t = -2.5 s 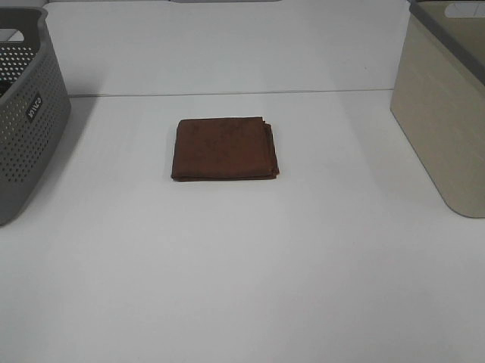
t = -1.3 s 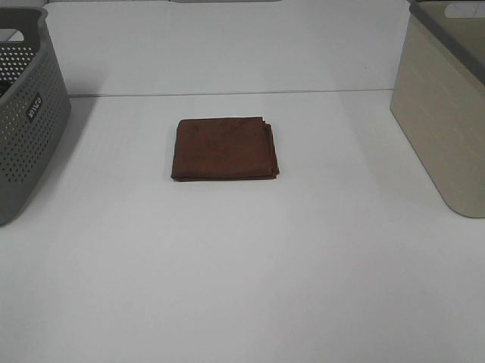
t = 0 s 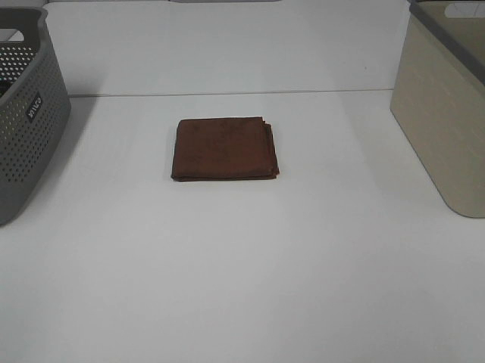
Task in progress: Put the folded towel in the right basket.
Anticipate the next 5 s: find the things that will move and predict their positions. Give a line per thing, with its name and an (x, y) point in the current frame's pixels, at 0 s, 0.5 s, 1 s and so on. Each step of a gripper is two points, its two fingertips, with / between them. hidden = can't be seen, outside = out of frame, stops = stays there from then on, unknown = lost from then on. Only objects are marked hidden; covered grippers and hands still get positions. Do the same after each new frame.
folded brown towel: (225, 149) (225, 149) (225, 149) (225, 149) (225, 149) (225, 149) (225, 149) (225, 149) (220, 149) (214, 149) (221, 132)
black robot gripper: outside outside outside outside outside outside (287, 54)/(333, 58) (262, 106)/(302, 117) (251, 131)/(279, 139) (244, 148)/(258, 151) (245, 132)/(252, 132)

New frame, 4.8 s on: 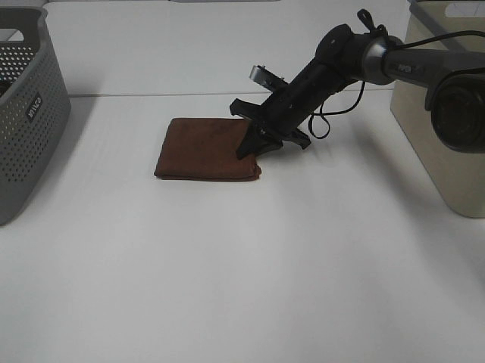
folded brown towel: (210, 149) (237, 105) (290, 53) (406, 7) (466, 19) (475, 36) hidden hidden hidden hidden hidden
black robot gripper: (239, 158)/(246, 158) (254, 93)/(260, 93) (265, 45)/(271, 45) outside outside outside outside outside outside outside outside

